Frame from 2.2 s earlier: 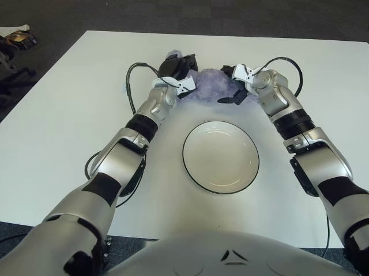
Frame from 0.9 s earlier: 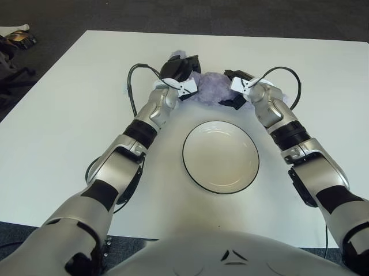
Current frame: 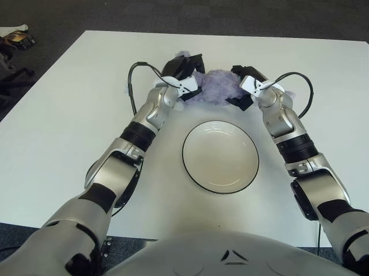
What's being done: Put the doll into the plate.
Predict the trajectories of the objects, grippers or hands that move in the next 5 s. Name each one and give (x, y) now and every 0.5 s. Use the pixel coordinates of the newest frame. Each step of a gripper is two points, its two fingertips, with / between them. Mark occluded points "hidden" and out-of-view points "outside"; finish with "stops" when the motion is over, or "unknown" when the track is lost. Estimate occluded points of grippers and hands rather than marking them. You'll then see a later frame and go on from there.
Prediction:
purple plush bunny: (216, 87) (217, 83) (218, 80) (219, 76) (220, 79) (220, 84) (219, 93) (219, 96) (219, 99) (220, 101) (221, 104)
left gripper: (201, 89)/(204, 73) (201, 86)/(204, 69) (201, 83)/(205, 65) (201, 80)/(205, 62) (199, 82)/(204, 64) (196, 88)/(202, 70) (193, 95)/(200, 77) (191, 97)/(198, 81) (190, 98)/(197, 83) (188, 100)/(195, 86) (187, 101)/(195, 88)
right gripper: (226, 99)/(231, 71) (229, 97)/(234, 66) (232, 94)/(237, 61) (235, 91)/(240, 56) (237, 94)/(241, 57) (238, 102)/(241, 63) (237, 112)/(239, 72) (238, 117)/(239, 76) (238, 120)/(240, 78) (239, 122)/(241, 81) (241, 127)/(244, 83)

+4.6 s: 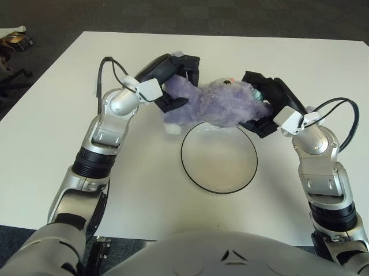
purple plush bunny: (220, 102) (221, 104) (226, 108) (230, 112) (236, 116) (240, 117) (241, 117) (241, 118) (239, 119) (237, 121) (237, 130)
left gripper: (188, 100)/(195, 86) (187, 102)/(195, 88) (190, 105)/(199, 93) (193, 109)/(202, 98) (199, 112)/(208, 102) (203, 113)/(211, 103) (205, 112)/(213, 103) (205, 113)/(215, 103) (204, 114)/(216, 103) (203, 115)/(217, 101) (203, 115)/(220, 90)
right gripper: (239, 123)/(242, 81) (242, 128)/(244, 84) (247, 133)/(249, 87) (253, 137)/(254, 91) (261, 139)/(259, 92) (265, 140)/(262, 93) (267, 140)/(264, 93) (266, 140)/(264, 94) (263, 140)/(261, 95) (261, 139)/(259, 96) (263, 138)/(260, 93)

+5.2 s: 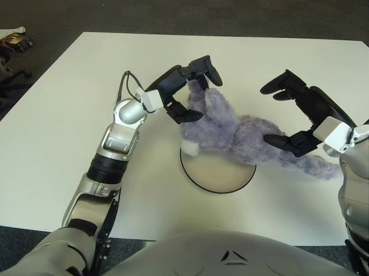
left gripper: (203, 115)/(221, 85) (202, 116)/(221, 77) (200, 115)/(220, 68) (193, 102)/(208, 55) (187, 89)/(196, 47) (181, 74)/(184, 35) (181, 62)/(180, 32) (180, 60)/(178, 40) (175, 62)/(175, 51) (176, 63)/(177, 54) (177, 66)/(178, 58)
right gripper: (264, 137)/(260, 91) (266, 136)/(265, 86) (269, 134)/(269, 81) (272, 132)/(275, 77) (278, 121)/(290, 71) (285, 110)/(302, 65) (289, 101)/(306, 63) (299, 93)/(312, 68) (313, 88)/(322, 76) (313, 92)/(318, 85) (312, 95)/(313, 92)

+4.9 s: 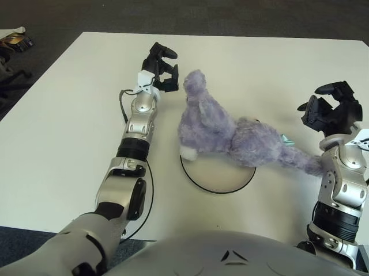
purple plush bunny: (236, 135) (236, 133) (236, 132) (236, 131) (235, 129) (234, 127) (232, 126) (231, 126) stops
white plate with black rim: (220, 157) (219, 157) (218, 157) (218, 157) (216, 156) (215, 156) (214, 155) stops
left gripper: (176, 64)/(178, 56) (177, 73)/(179, 65) (178, 81)/(180, 73) (178, 88)/(181, 80) (178, 90)/(181, 81) (178, 92)/(180, 82) (178, 92)/(180, 82) (177, 91)/(179, 81) (175, 89)/(175, 79) (173, 86)/(171, 77) (170, 87)/(168, 79)
right gripper: (314, 95)/(315, 92) (307, 95)/(308, 93) (300, 95)/(302, 93) (295, 96)/(296, 94) (295, 97)/(296, 95) (295, 98)/(296, 95) (292, 99)/(293, 96) (288, 98)/(289, 95) (285, 98)/(285, 96) (281, 99)/(281, 97) (277, 100)/(277, 98)

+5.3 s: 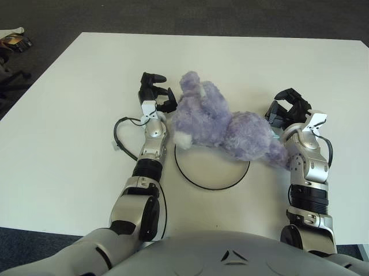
left gripper: (169, 87)/(167, 80) (170, 91)/(168, 83) (172, 95)/(172, 87) (172, 95)/(174, 87) (172, 93)/(174, 86) (169, 90)/(171, 83) (166, 87)/(167, 81) (164, 87)/(165, 80) (164, 87)/(164, 80) (163, 90)/(162, 81) (162, 92)/(162, 81)
right gripper: (274, 101)/(274, 98) (272, 100)/(271, 97) (270, 97)/(269, 95) (268, 97)/(269, 95) (269, 98)/(269, 96) (273, 99)/(271, 97) (275, 99)/(274, 98) (276, 99)/(275, 98) (279, 100)/(278, 98) (284, 101)/(284, 99) (286, 103)/(285, 101)

